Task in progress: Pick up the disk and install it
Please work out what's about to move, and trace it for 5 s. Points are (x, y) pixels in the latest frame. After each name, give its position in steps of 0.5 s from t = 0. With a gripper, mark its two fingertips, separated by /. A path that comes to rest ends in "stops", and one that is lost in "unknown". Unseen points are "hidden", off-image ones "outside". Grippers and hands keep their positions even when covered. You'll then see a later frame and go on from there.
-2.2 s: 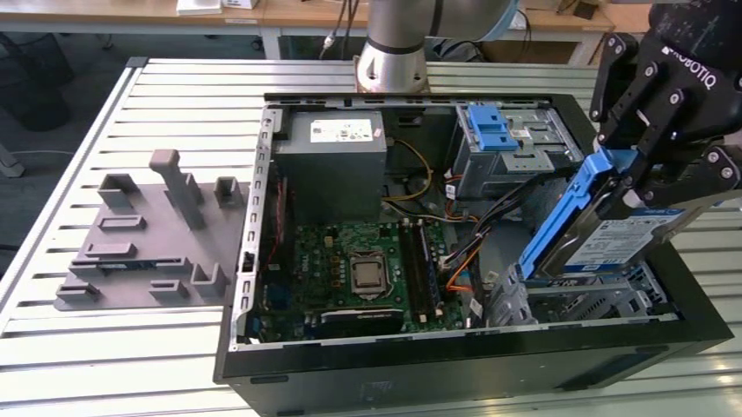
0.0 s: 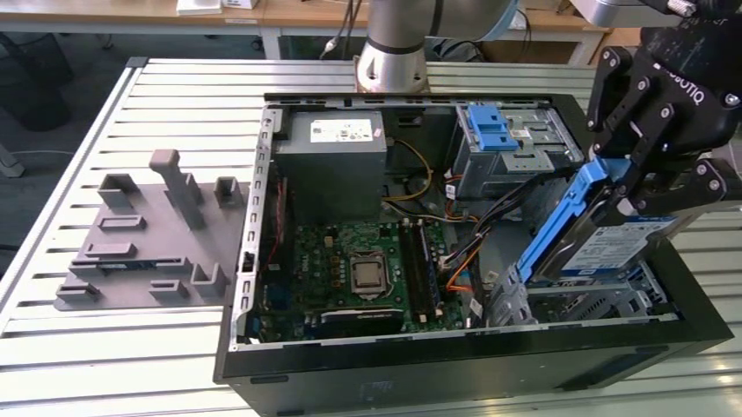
hard disk in blue caddy: (604, 231) (603, 232) (602, 234) (599, 236) (598, 237) (597, 237) (597, 239) (596, 239) (594, 240) (593, 242) (587, 249)
black two-finger gripper: (601, 222)/(592, 206) (599, 224)/(591, 208) (596, 226)/(590, 210) (594, 229)/(587, 212) (593, 230)/(586, 214) (592, 231)/(586, 215) (591, 232)/(584, 215) (591, 233)/(584, 217) (588, 234)/(582, 218) stops

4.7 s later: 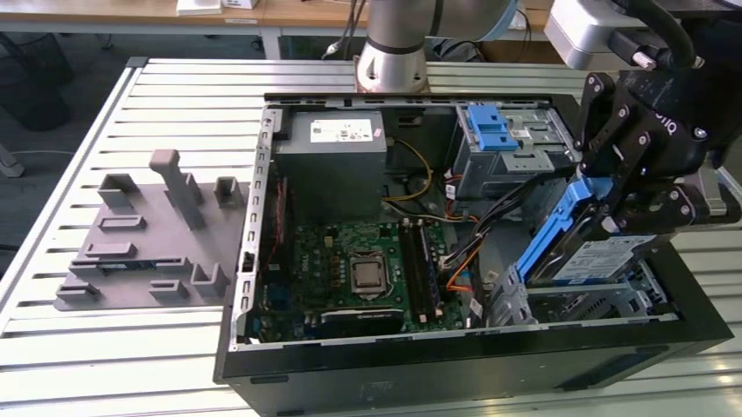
hard disk in blue caddy: (592, 242) (583, 254) (574, 266) (565, 279) (556, 291) stops

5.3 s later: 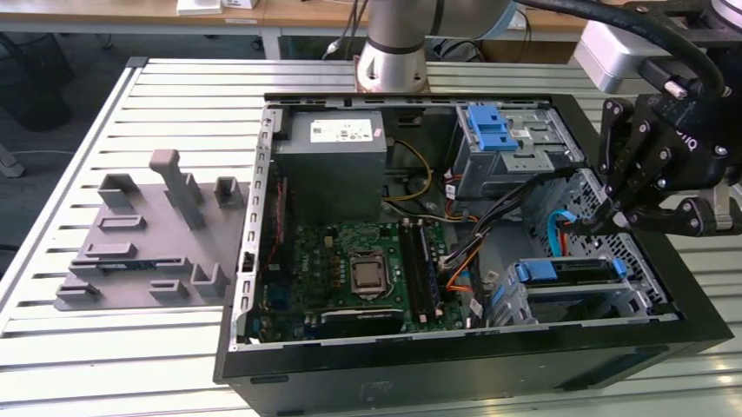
black two-finger gripper: (599, 232)/(589, 221) (599, 232)/(589, 221) (606, 232)/(598, 222) (613, 231)/(607, 222) (613, 227)/(609, 219) (610, 221)/(605, 215) (605, 218)/(601, 212) (601, 219)/(598, 213) (598, 222)/(595, 217) (596, 226)/(592, 220) (593, 230)/(589, 224)

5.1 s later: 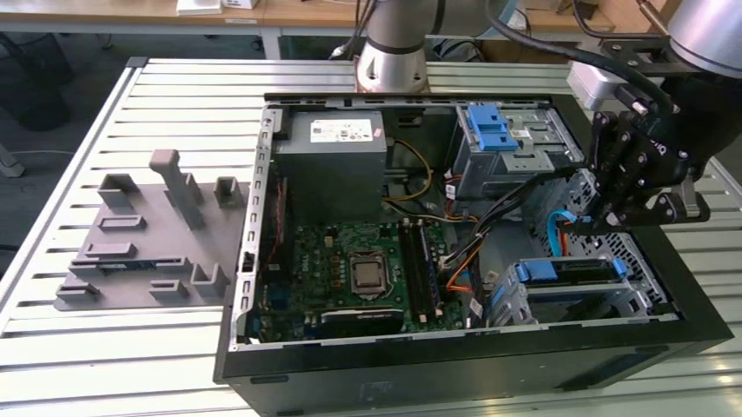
black two-finger gripper: (592, 231)/(589, 225) (592, 231)/(588, 225) (591, 231)/(587, 226) (589, 233)/(586, 227) (589, 241)/(586, 235) (589, 247)/(586, 241) (589, 251)/(586, 245) (589, 253)/(585, 247) (588, 256)/(584, 250) (589, 260)/(586, 254) (590, 262)/(586, 256)

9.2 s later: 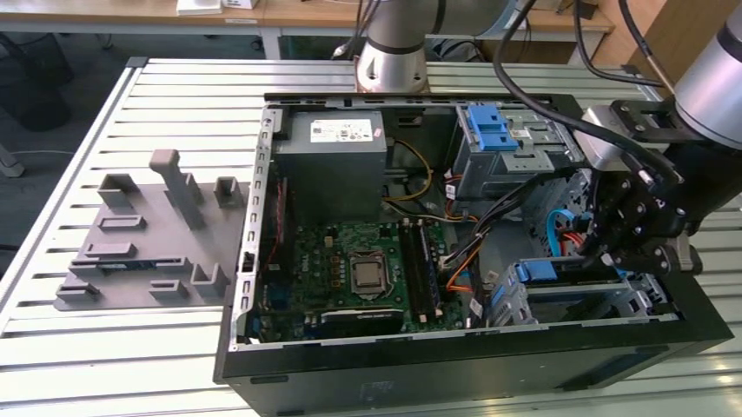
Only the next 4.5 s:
black two-finger gripper: (589, 269)/(586, 263) (591, 265)/(587, 259) (592, 260)/(589, 255) (593, 259)/(589, 254) (593, 259)/(590, 254) (593, 259)/(590, 254) (592, 259)/(589, 254) (594, 257)/(590, 251) (593, 254)/(589, 248) (585, 253)/(581, 247)

